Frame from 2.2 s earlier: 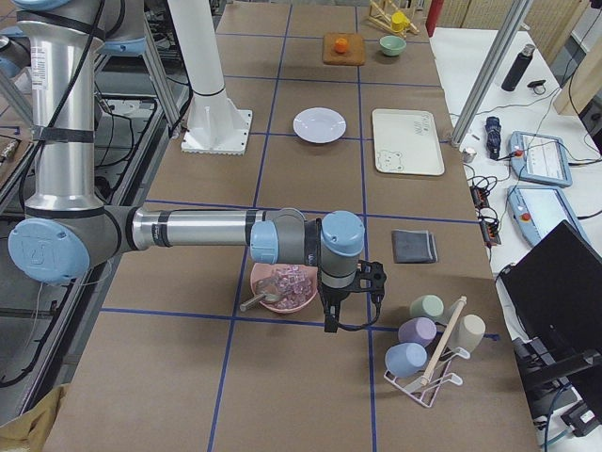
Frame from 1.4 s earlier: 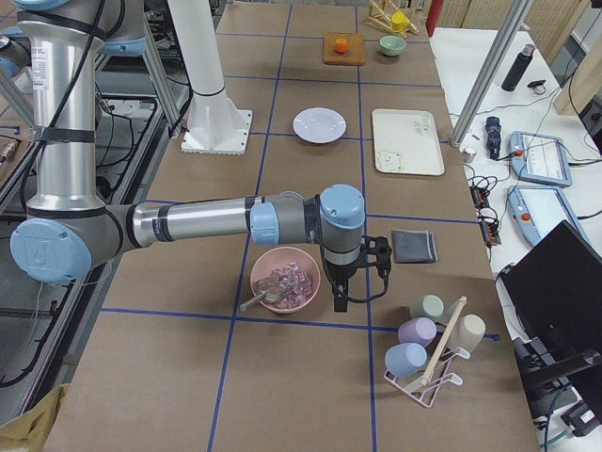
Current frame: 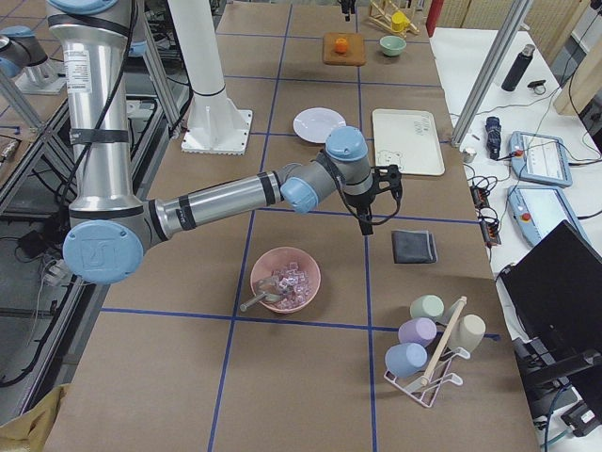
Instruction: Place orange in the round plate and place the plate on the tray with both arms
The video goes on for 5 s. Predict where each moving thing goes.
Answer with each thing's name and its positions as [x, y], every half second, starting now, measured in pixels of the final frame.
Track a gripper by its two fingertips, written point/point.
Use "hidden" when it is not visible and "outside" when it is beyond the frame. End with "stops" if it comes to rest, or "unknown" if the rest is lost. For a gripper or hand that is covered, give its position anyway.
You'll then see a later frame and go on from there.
orange: [340, 45] [340, 45] [340, 45] [341, 46] [342, 51] [345, 66] [349, 82] [346, 97] [331, 111] [316, 125] [314, 129]
robot's left gripper: [353, 16]/[348, 23] [344, 31]/[341, 38] [344, 39]/[340, 47] [343, 44]/[340, 53] [343, 50]/[339, 57] [351, 51]/[348, 57] [360, 73]/[358, 79] [346, 103]/[346, 111] [322, 122]/[322, 130] [315, 126]/[313, 134] [316, 122]/[314, 132]

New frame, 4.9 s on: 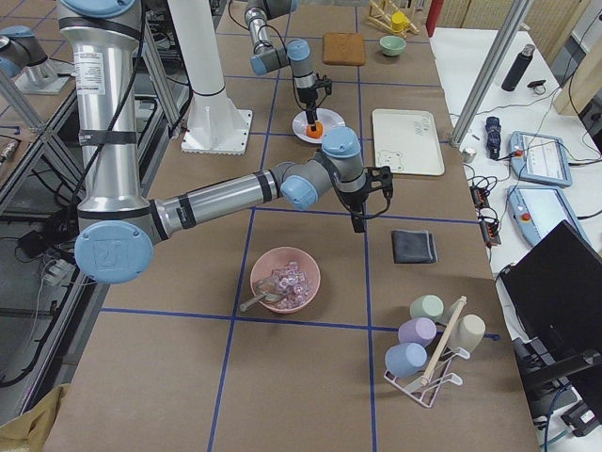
robot's left gripper: [315, 122]/[314, 132] [328, 100]/[327, 110] [359, 52]/[355, 63] [378, 7]/[374, 17] outside outside stops
robot's right gripper: [360, 206]/[362, 231] [361, 189]/[367, 214] [349, 161]/[357, 185] [335, 137]/[336, 161] [319, 127]/[314, 149] [304, 124]/[296, 142] [300, 132]/[295, 144] [305, 135]/[301, 143] [308, 136]/[304, 144] [309, 136]/[305, 144] [311, 133]/[308, 141]

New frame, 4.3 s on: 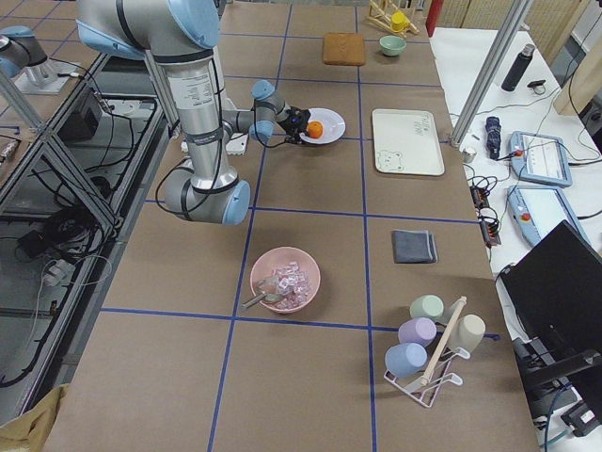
orange: [314, 129] [315, 128] [316, 126] [317, 125] [317, 124] [319, 121] [321, 118] [329, 117] [337, 117] [349, 116] [363, 115]
white round plate: [319, 125] [320, 124] [321, 123] [322, 122] [321, 121] [322, 119] [324, 117] [329, 117] [335, 117] [346, 116] [360, 116]
robot's right gripper: [308, 137]/[304, 144] [311, 133]/[307, 141] [312, 135]/[308, 142] [312, 133]/[308, 140] [312, 134]/[309, 140] [313, 128]/[310, 133] [317, 122]/[315, 126] [326, 119]/[325, 120] [332, 115]/[331, 116] [337, 111]/[336, 112] [357, 112]/[356, 113]

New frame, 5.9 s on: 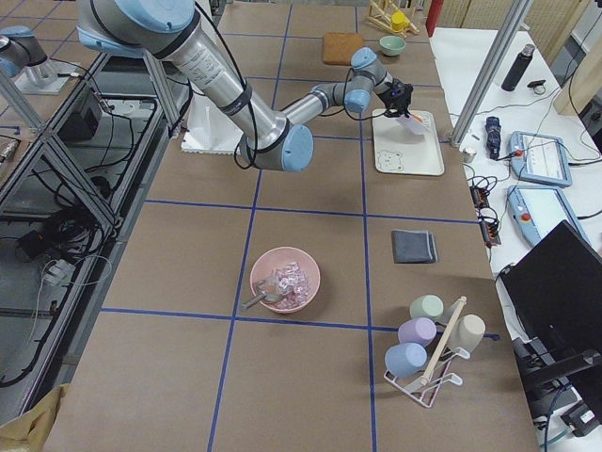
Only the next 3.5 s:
robot's right gripper: [408, 116]/[408, 117] [412, 122]/[409, 125] [409, 113]/[400, 130] [411, 136]/[408, 155] [409, 187]/[415, 210] [379, 265]/[386, 296] [335, 309]/[339, 343] [336, 305]/[340, 340]

